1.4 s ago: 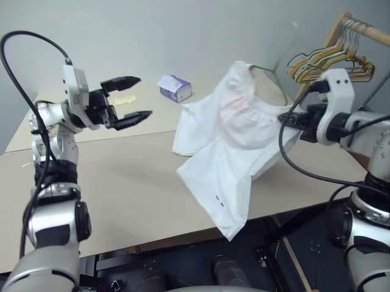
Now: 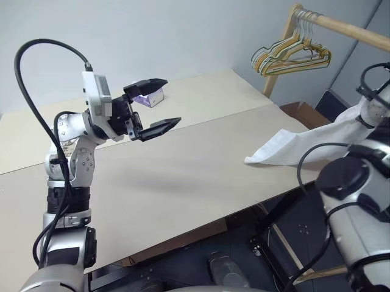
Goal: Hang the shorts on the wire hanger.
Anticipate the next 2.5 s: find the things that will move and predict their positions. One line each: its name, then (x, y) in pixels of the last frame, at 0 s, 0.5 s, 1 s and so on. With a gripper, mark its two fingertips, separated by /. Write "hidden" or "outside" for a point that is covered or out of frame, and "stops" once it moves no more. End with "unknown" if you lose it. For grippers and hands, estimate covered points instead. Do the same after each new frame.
white shorts: (331, 141) (334, 142) (335, 145) (336, 150) (339, 153) (356, 184)
left gripper: (168, 81)/(181, 119) (167, 84)/(181, 121) (167, 86)/(180, 124) (166, 86)/(179, 124) (144, 104)/(161, 133) (131, 132)/(148, 155)
right gripper: outside outside outside outside (253, 71)/(271, 66) (221, 144)/(242, 135)

